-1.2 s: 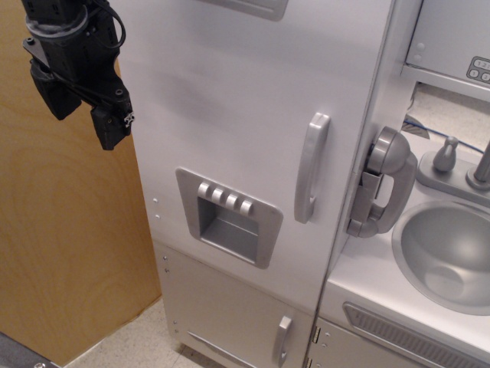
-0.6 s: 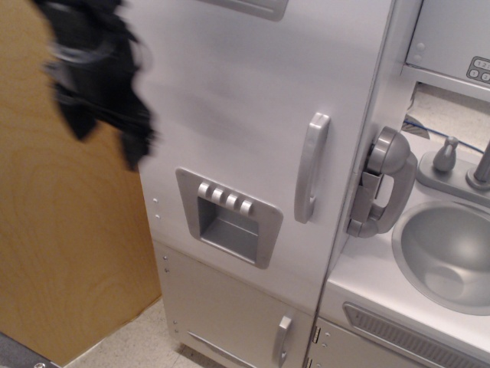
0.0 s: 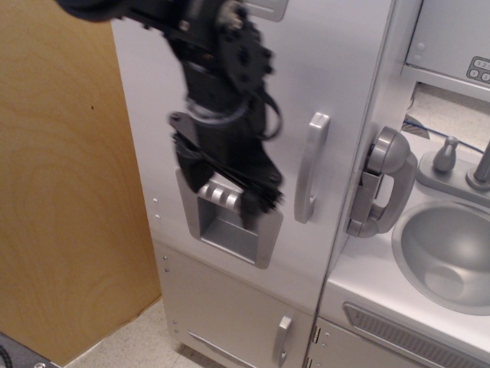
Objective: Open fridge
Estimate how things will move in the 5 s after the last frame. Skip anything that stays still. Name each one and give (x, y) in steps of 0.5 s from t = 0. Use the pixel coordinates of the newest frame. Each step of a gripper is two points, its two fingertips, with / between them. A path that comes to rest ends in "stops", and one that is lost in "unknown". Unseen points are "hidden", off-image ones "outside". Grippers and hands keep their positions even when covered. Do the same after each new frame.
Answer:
white toy fridge door with dispenser: (247, 132) (247, 132) (247, 132) (247, 132) (245, 133) (240, 138) (228, 145) (220, 149) stops
black robot gripper: (196, 191)/(249, 226) (240, 170)/(296, 202) (261, 168)/(316, 194) (284, 170)/(327, 189) (287, 176)/(310, 184) (268, 191)/(290, 200) (193, 210)/(231, 233) (149, 227)/(206, 265) (253, 259)/(314, 303) (313, 263)/(377, 306) (324, 235)/(390, 271)

